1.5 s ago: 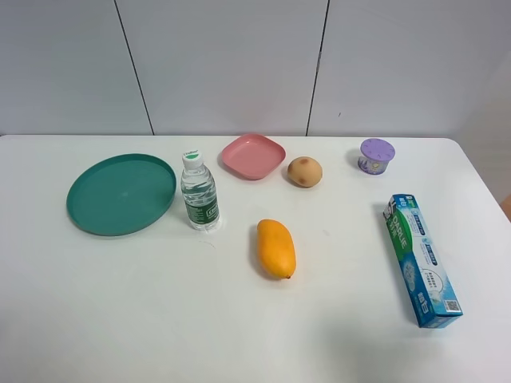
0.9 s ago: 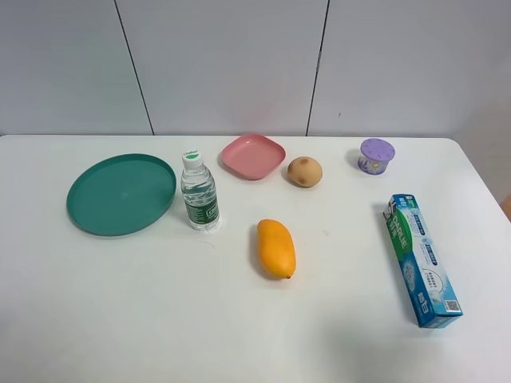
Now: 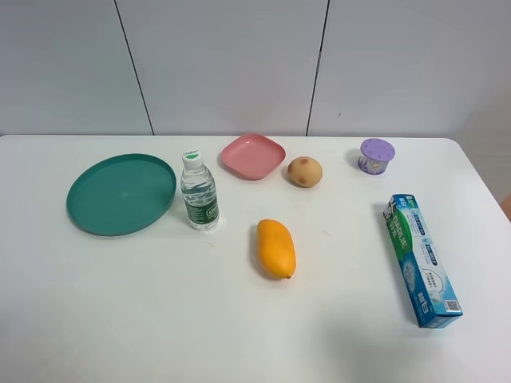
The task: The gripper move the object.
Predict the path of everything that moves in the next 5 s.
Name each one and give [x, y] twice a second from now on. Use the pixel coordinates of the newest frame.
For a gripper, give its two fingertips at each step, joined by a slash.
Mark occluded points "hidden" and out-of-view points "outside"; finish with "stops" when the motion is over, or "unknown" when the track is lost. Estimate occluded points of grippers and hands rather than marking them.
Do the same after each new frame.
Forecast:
black robot gripper: outside outside outside outside outside [347, 144]/[370, 146] [320, 160]/[341, 165] [303, 174]/[319, 180] [296, 183]/[309, 188] [283, 188]/[293, 186] [278, 186]/[291, 181]

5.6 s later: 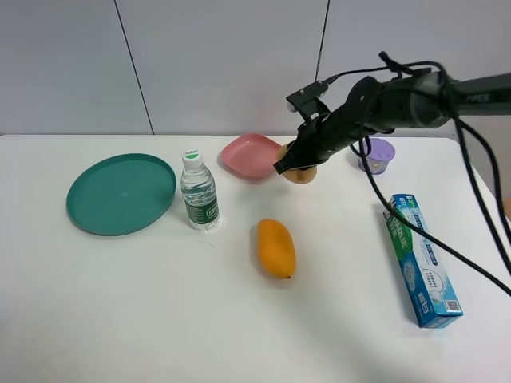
round tan fruit: [298, 164] [391, 151] [485, 126] [490, 131] [495, 136] [460, 156] [433, 172] stops
black robot gripper: [277, 169]/[298, 162] [356, 151]/[379, 152] [445, 119]/[470, 130] [453, 123]/[477, 131] [461, 128]/[485, 132] [429, 148]/[451, 150] [407, 163]/[423, 161] [413, 165]/[417, 150] [429, 169]/[433, 148] outside outside

